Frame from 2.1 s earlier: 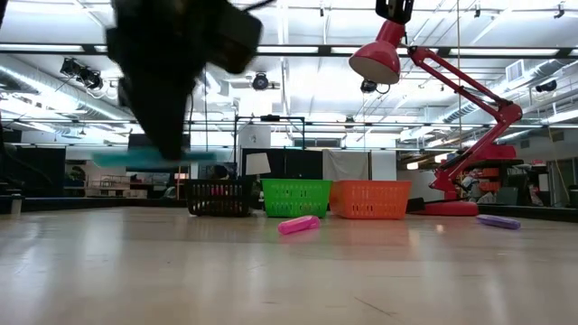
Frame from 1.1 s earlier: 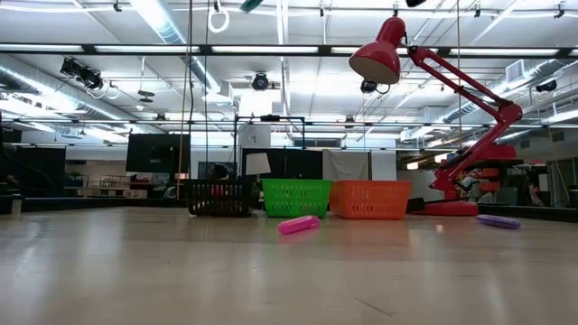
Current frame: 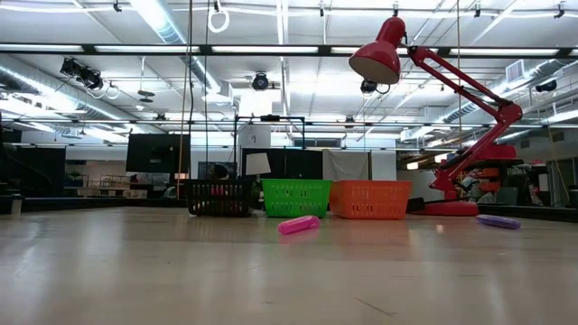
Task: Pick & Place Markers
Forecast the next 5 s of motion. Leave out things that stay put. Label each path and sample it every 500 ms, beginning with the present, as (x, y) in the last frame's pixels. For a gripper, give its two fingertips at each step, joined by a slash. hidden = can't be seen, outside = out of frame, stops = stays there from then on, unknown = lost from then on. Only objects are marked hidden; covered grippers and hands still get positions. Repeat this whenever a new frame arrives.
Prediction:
teal marker: hidden hidden hidden hidden (353, 57) (358, 114) (358, 180) hidden hidden hidden hidden
robot's right gripper: outside outside outside outside (345, 36)/(347, 38) (363, 114)/(365, 114) (356, 177)/(358, 177) (352, 205)/(356, 205) (345, 199)/(366, 201) (338, 138)/(355, 145) (320, 9)/(327, 28)

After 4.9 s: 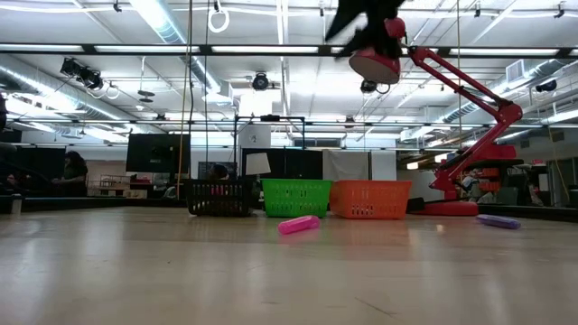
pink marker: (299, 225) (299, 225) (299, 225) (299, 225) (299, 225) (299, 225) (296, 224) (293, 223) (288, 196) (299, 124) (307, 82)
robot's left gripper: outside outside (253, 30)/(274, 10) (247, 81)/(273, 70) (251, 140)/(282, 137) (255, 188)/(292, 184) (266, 230)/(306, 226) (265, 239)/(277, 239) (253, 219)/(254, 219) (266, 137)/(266, 137) (285, 73)/(285, 72)
robot's right gripper: (326, 44)/(335, 59) outside outside outside outside outside outside outside outside outside outside

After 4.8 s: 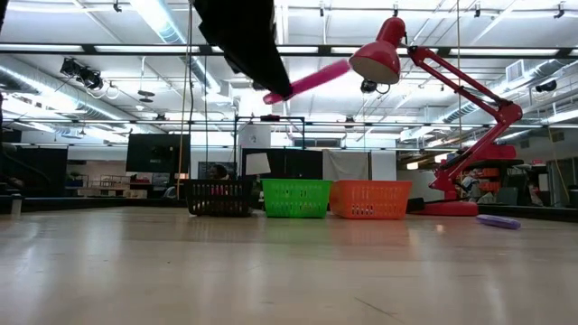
pink marker: (307, 82) hidden hidden hidden hidden hidden hidden hidden hidden hidden (357, 120)
robot's left gripper: (288, 97)/(288, 96) (270, 84)/(270, 83) (286, 23)/(287, 22) outside outside outside outside outside outside outside (253, 3)/outside
robot's right gripper: outside outside outside outside outside outside outside outside outside (345, 37)/(346, 38) (355, 118)/(356, 119)

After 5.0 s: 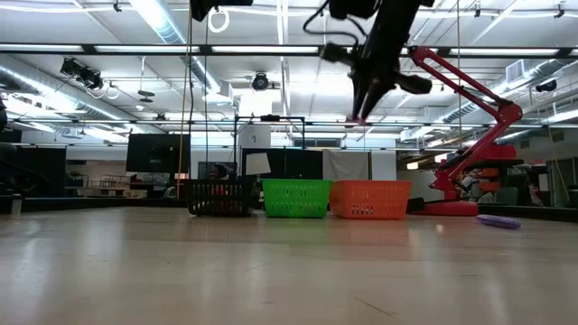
pink marker: (357, 120) (370, 175) hidden hidden hidden hidden hidden hidden hidden hidden hidden
robot's left gripper: (253, 3)/outside (253, 4)/outside (247, 12)/outside (246, 13)/outside (249, 9)/outside (253, 3)/outside (251, 0)/outside outside (241, 3)/outside stops
robot's right gripper: (355, 118)/(356, 119) (369, 174)/(369, 174) (365, 193)/(365, 193) (362, 192)/(362, 192) (279, 139)/(279, 139) (271, 128)/(277, 134) (286, 144)/(294, 149) (297, 168)/(306, 171) (300, 193)/(310, 196) (296, 192)/(306, 195) (298, 143)/(306, 144)

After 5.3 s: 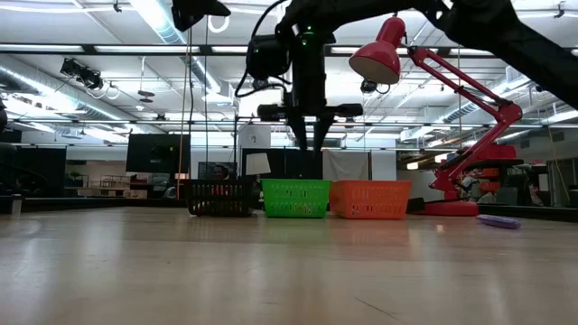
robot's left gripper: (230, 13)/outside outside outside outside stops
robot's right gripper: (306, 158)/(314, 158) (298, 176)/(306, 176) (303, 189)/(312, 188) (302, 189)/(310, 188) (299, 188)/(307, 188) (297, 195)/(306, 194) (301, 197)/(303, 197) (301, 197)/(307, 196) (302, 212)/(308, 211) (293, 213)/(300, 213) (303, 225)/(309, 224)

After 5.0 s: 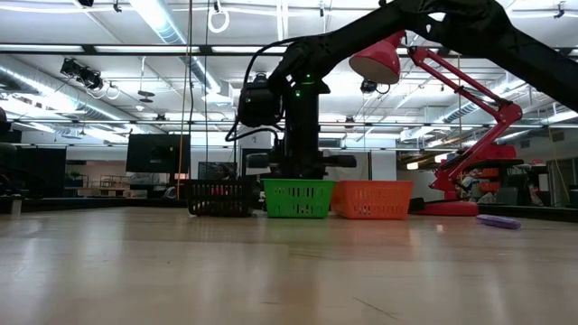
pink marker: hidden hidden hidden hidden (320, 157) (352, 155) (375, 181) hidden hidden hidden hidden
robot's right gripper: (303, 225)/(309, 224) (303, 216)/(308, 216) (306, 209)/(311, 208) (301, 190)/(306, 189) (317, 157)/(322, 156) (346, 154)/(351, 154) (367, 180)/(372, 180) (366, 195)/(376, 194) (364, 177)/(380, 176) (394, 153)/(409, 153) (455, 161)/(473, 160)

